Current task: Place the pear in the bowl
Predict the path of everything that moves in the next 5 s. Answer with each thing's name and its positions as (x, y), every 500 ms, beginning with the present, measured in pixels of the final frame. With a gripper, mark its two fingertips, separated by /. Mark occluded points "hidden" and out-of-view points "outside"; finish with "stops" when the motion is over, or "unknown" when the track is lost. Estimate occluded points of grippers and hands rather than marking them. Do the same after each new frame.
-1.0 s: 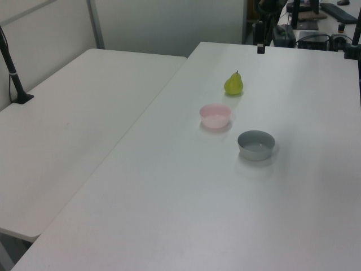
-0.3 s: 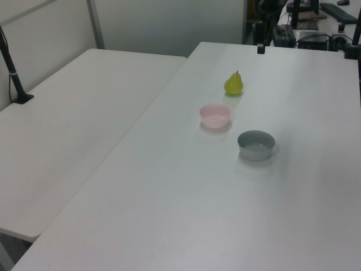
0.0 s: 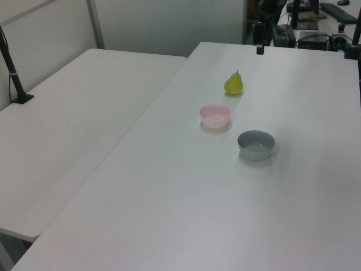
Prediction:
green pear: (234, 85) (234, 85) (234, 85) (234, 85) (234, 85) (234, 85) (234, 85) (234, 85) (233, 82) (230, 65) (223, 72)
gripper: (267, 41)/(260, 54) (258, 40)/(251, 52) (244, 42)/(235, 53) (242, 52)/(232, 63) (241, 67)/(232, 78) (240, 78)/(232, 90) (240, 80)/(232, 92) (239, 81)/(233, 91) (239, 79)/(233, 89) (237, 62)/(230, 72) (227, 70)/(222, 80)

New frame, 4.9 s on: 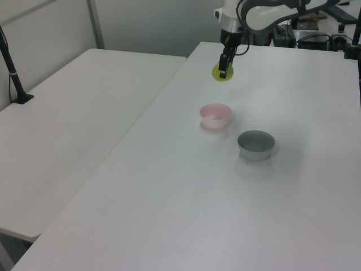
green pear: (223, 71) (221, 87) (221, 93) (218, 100) (216, 105) (216, 107) (214, 111) stops
gripper: (228, 67)/(223, 78) (226, 83)/(220, 94) (227, 88)/(221, 100) (222, 96)/(217, 108) (221, 102)/(216, 114) (221, 102)/(216, 114) (221, 102)/(215, 115) (220, 99)/(214, 113) (226, 76)/(217, 91) (244, 53)/(234, 66) (264, 40)/(256, 52)

